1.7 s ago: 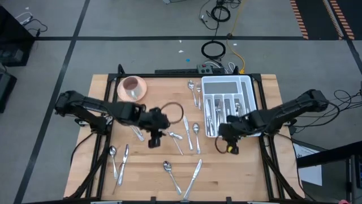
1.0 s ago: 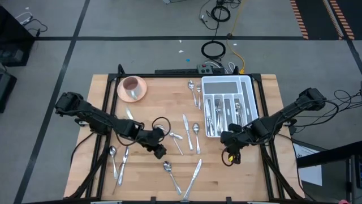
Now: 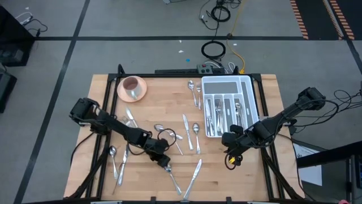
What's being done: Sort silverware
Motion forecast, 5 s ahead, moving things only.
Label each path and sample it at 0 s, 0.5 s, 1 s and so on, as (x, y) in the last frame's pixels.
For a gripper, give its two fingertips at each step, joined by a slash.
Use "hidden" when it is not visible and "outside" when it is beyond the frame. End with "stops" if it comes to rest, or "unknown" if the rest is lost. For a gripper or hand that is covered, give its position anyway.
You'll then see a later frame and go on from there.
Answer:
large silver spoon: (172, 176) (182, 166) (192, 155) (203, 143) (216, 127) (229, 111) (220, 116) (214, 131) (211, 133) (208, 132) (207, 133)
robot's left gripper: (163, 163)/(167, 166) (168, 167)/(168, 167) (179, 152)/(180, 152) (196, 111)/(196, 112) (211, 89)/(211, 89) (222, 90)/(222, 90) (211, 103)/(211, 103) (213, 116)/(213, 116) (210, 118)/(210, 118) (207, 115)/(207, 115) (208, 119)/(208, 119)
robot's right gripper: (224, 152)/(225, 146) (225, 150)/(226, 145) (227, 152)/(227, 150) (230, 143)/(230, 140) (234, 140)/(234, 138) (240, 148)/(239, 145) (240, 115)/(241, 112) (222, 112)/(225, 107) (213, 120)/(214, 115) (215, 117)/(217, 112) (212, 120)/(213, 115)

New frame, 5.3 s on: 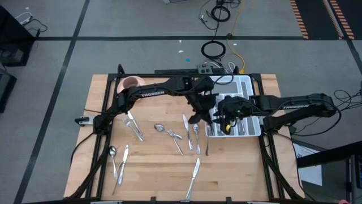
large silver spoon: (208, 138) (222, 114) (226, 118) (227, 118) (227, 117) (228, 115) (230, 112) (231, 110) (240, 113) (243, 117) (239, 127)
robot's left gripper: (211, 122)/(211, 122) (218, 99)/(218, 100) (221, 103)/(221, 103) (221, 105)/(221, 105) (221, 104)/(221, 108) (206, 98)/(205, 104) (174, 97)/(173, 102) (156, 92)/(157, 96) (156, 99)/(158, 103) stops
robot's right gripper: (212, 121)/(213, 115) (226, 110)/(228, 106) (222, 110)/(223, 105) (221, 108)/(221, 106) (222, 107)/(222, 107) (223, 106)/(223, 106) (224, 103)/(224, 103) (223, 95)/(223, 95) (242, 98)/(242, 98) (252, 103)/(252, 103) (220, 117)/(220, 117)

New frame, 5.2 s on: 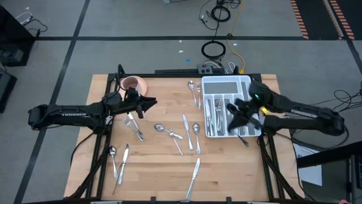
large silver spoon: (238, 133) (236, 121) (237, 113) (239, 114) (240, 117) stops
robot's right gripper: (228, 129)/(228, 129) (230, 112)/(230, 112) (237, 102)/(237, 102) (242, 102)/(242, 102) (239, 107)/(239, 107) (238, 108)/(239, 108) (236, 104)/(240, 104) (236, 98)/(241, 98) (225, 57)/(229, 55) (203, 58)/(206, 54) (199, 69)/(199, 64)

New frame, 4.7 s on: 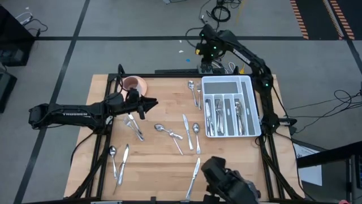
small silver fork: (199, 95) (199, 95) (199, 95) (199, 95) (199, 95) (199, 95) (199, 96) (194, 89) (196, 86) (207, 89) (221, 104)
robot's right gripper: (202, 64)/(203, 59) (198, 71)/(198, 67) (197, 76)/(197, 71) (200, 81)/(200, 77) (198, 83)/(198, 79) (199, 83)/(199, 83) (200, 82)/(200, 82) (193, 74)/(193, 74) (198, 70)/(198, 70) (211, 69)/(211, 69) (225, 87)/(225, 87)

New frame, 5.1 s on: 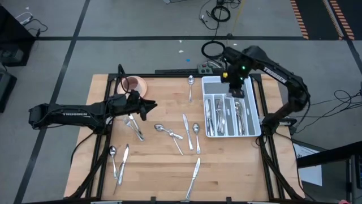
small silver fork: (224, 107) (222, 110) (219, 113) stops
robot's left gripper: (156, 102)/(158, 105) (156, 101)/(158, 104) (156, 101)/(157, 104) (155, 102)/(157, 104) (156, 105)/(158, 108) (159, 111)/(159, 116) (168, 123)/(166, 128) (173, 128)/(170, 132) (173, 129)/(170, 133) stops
robot's right gripper: (230, 92)/(230, 92) (226, 98)/(226, 98) (222, 101)/(222, 101) (220, 102)/(220, 102) (222, 100)/(221, 97) (217, 89)/(217, 83) (219, 86)/(219, 78) (222, 88)/(222, 81) stops

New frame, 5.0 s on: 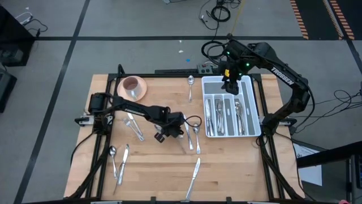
slender silver fork: (179, 142) (179, 139) (180, 129) (177, 119) (184, 124) (185, 129) (186, 137) (189, 148) (184, 146) (179, 147) (195, 158)
robot's left gripper: (175, 131)/(173, 133) (174, 130)/(174, 130) (172, 127)/(172, 127) (170, 112)/(170, 112) (172, 120)/(172, 120) (177, 123)/(177, 124) (169, 130)/(169, 130) (180, 140)/(180, 140) (190, 145)/(190, 145) (175, 150)/(175, 150) (187, 161)/(187, 161)
robot's right gripper: (222, 88)/(223, 82) (222, 89)/(223, 82) (222, 96)/(222, 90) (209, 106)/(209, 101) (200, 122)/(200, 116) (199, 132)/(199, 126) (211, 145)/(210, 138) (224, 124)/(226, 116) (207, 136)/(207, 128) (208, 143)/(206, 133) (214, 147)/(210, 136)

